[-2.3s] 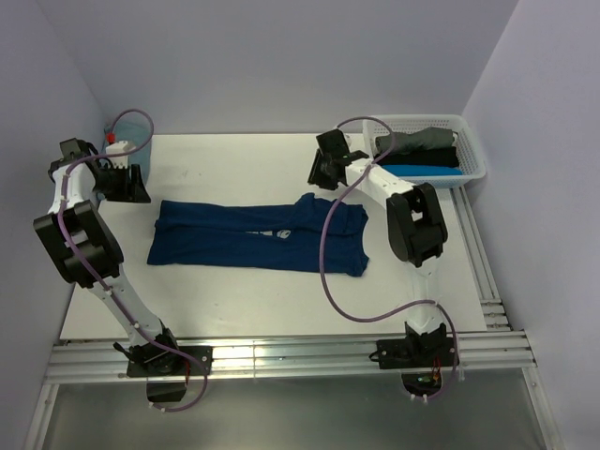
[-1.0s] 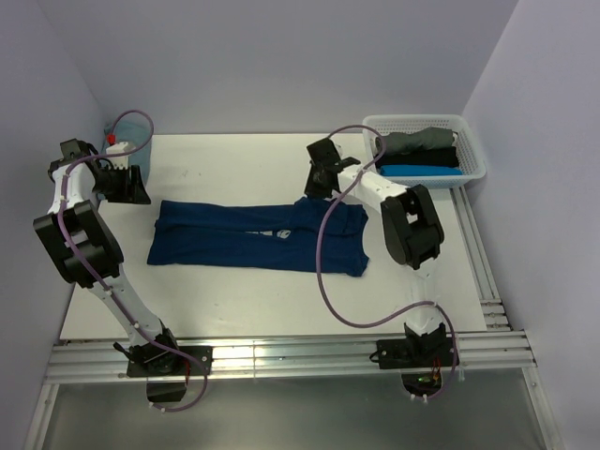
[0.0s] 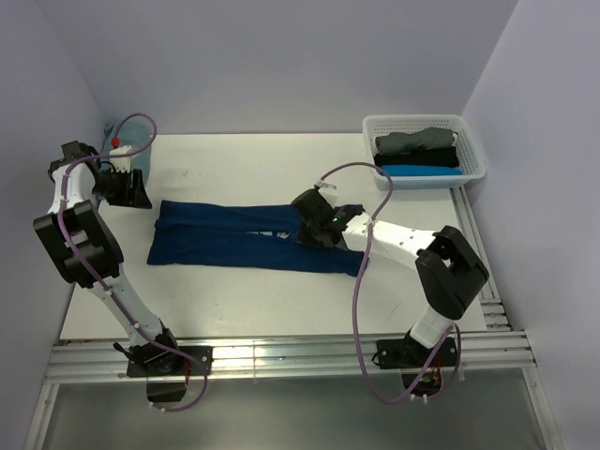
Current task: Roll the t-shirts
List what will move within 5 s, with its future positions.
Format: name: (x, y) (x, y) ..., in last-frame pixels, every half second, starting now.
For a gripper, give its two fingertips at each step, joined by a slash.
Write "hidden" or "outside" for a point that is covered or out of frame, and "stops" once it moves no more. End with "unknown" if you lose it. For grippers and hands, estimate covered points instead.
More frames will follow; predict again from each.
robot's left gripper: (139, 205)/(151, 206) (139, 205)/(151, 207) (139, 206)/(152, 207) (139, 206)/(152, 207) (140, 206)/(152, 207) (139, 205)/(152, 206) (140, 205)/(152, 206) (146, 203)/(158, 205) (157, 203)/(170, 207) (165, 201)/(177, 205) (169, 203)/(180, 207)
robot's right gripper: (303, 238)/(303, 238) (297, 249)/(310, 252) (319, 201)/(332, 205) (329, 226)/(332, 227) (338, 249)/(340, 250) (316, 207)/(324, 209) (320, 222)/(328, 223) (330, 232)/(330, 232) (329, 234)/(334, 235) (318, 225)/(327, 226) (326, 228)/(326, 228)

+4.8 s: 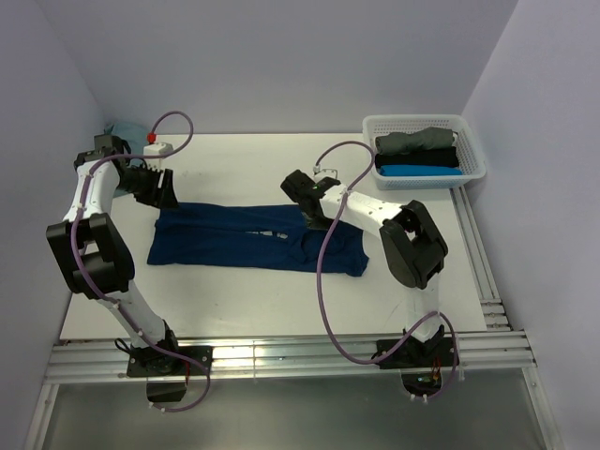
robot's left gripper: (167, 203)/(179, 207) (180, 203)/(191, 209) (197, 211)/(207, 217) (199, 214)/(209, 220) (195, 215)/(205, 220) (189, 216)/(200, 221) (183, 220)/(194, 225) (179, 222)/(190, 226) (154, 206)/(168, 208) (155, 214)/(169, 216) (156, 213)/(171, 216)
robot's right gripper: (323, 227)/(328, 227) (334, 234)/(334, 234) (338, 255)/(338, 255) (336, 263)/(350, 266) (351, 214)/(359, 218) (355, 218)/(362, 221) (359, 203)/(359, 203) (357, 194)/(364, 198) (355, 204)/(368, 211) (340, 246)/(359, 253) (345, 249)/(367, 258)

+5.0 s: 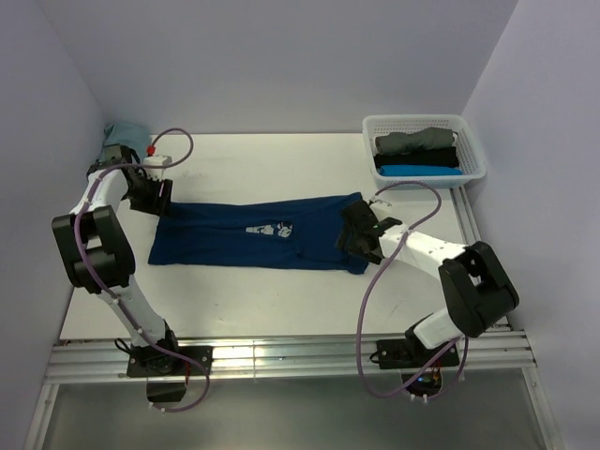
navy blue t-shirt: (262, 234) (262, 234) (292, 240) (317, 243) (332, 246) stops
robot's left gripper: (156, 212)/(171, 216) (155, 213)/(169, 217) (158, 216)/(172, 221) (164, 221)/(177, 225) (195, 207)/(204, 210) (213, 211)/(221, 213) (215, 213)/(223, 214) (191, 200)/(201, 200) (193, 202)/(203, 201) (200, 206)/(210, 206) (220, 211)/(228, 210)
robot's right gripper: (345, 248)/(367, 257) (355, 257)/(355, 257) (388, 260)/(388, 260) (425, 260)/(434, 266) (371, 242)/(384, 251) (257, 223)/(270, 226) (229, 220)/(240, 221) (224, 227)/(235, 228) (229, 233)/(229, 233) (232, 232)/(232, 232) (226, 239)/(229, 239)

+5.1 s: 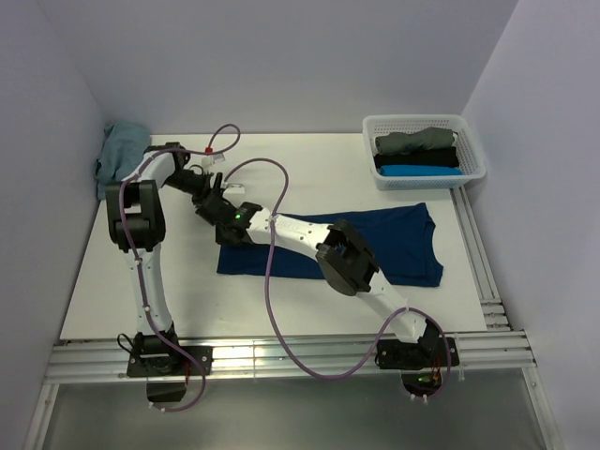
robot's right gripper: (226, 239)/(229, 239) (226, 238)/(226, 238) (226, 237)/(230, 237) (221, 225)/(230, 225) (227, 235)/(234, 235) (232, 237)/(232, 237) (229, 233)/(229, 233) (227, 234)/(227, 234) (225, 238)/(225, 238) (248, 244)/(258, 244) (310, 234)/(316, 235)

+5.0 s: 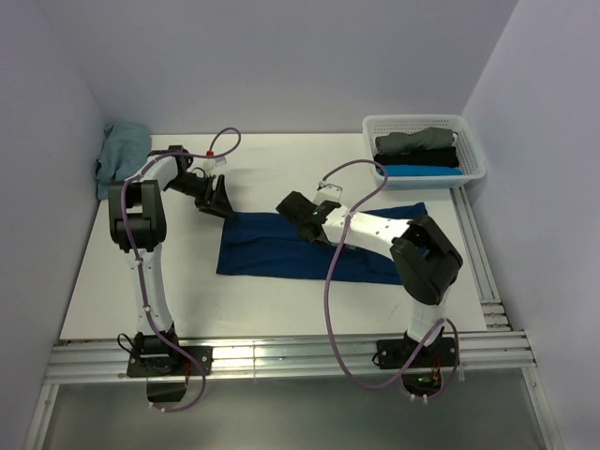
robot's left gripper: (226, 216)/(234, 214) (225, 217)/(233, 216) (225, 217)/(232, 216) (227, 218)/(235, 217) (234, 219)/(234, 219) (220, 221)/(220, 221) (222, 217)/(222, 217) (228, 209)/(229, 209) (235, 202)/(239, 203) (235, 189)/(249, 193) (215, 193)/(226, 194)
robot's right gripper: (311, 234)/(316, 236) (249, 240)/(257, 241) (214, 258)/(224, 258) (218, 267)/(230, 266) (225, 268)/(225, 268) (214, 276)/(214, 276) (218, 275)/(218, 275) (228, 271)/(228, 271) (235, 270)/(235, 270) (241, 264)/(241, 264) (245, 265)/(245, 265)

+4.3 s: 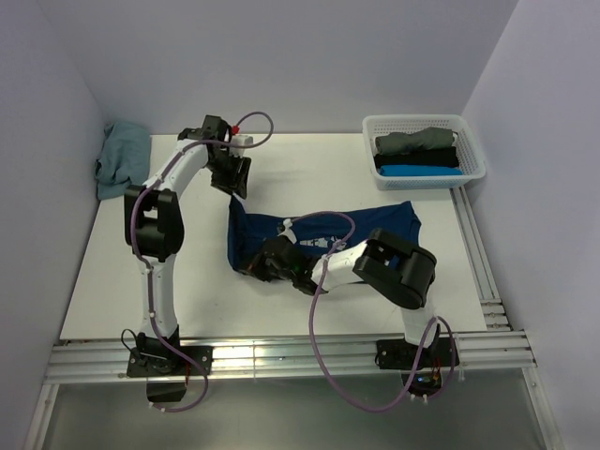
robot's left gripper: (234, 194)/(246, 197) (229, 189)/(241, 191) (209, 201)/(217, 201) (216, 214)/(220, 213) (220, 220)/(228, 219) (228, 222)/(236, 221) (238, 219)/(238, 219) stops
robot's right gripper: (238, 266)/(238, 266) (242, 264)/(242, 264) (252, 268)/(252, 268) (255, 270)/(255, 270) (256, 272)/(256, 272) (256, 273)/(256, 273) (245, 255)/(251, 259) (226, 240)/(243, 246) (227, 267)/(248, 271) (227, 264)/(249, 268) (226, 260)/(248, 265)

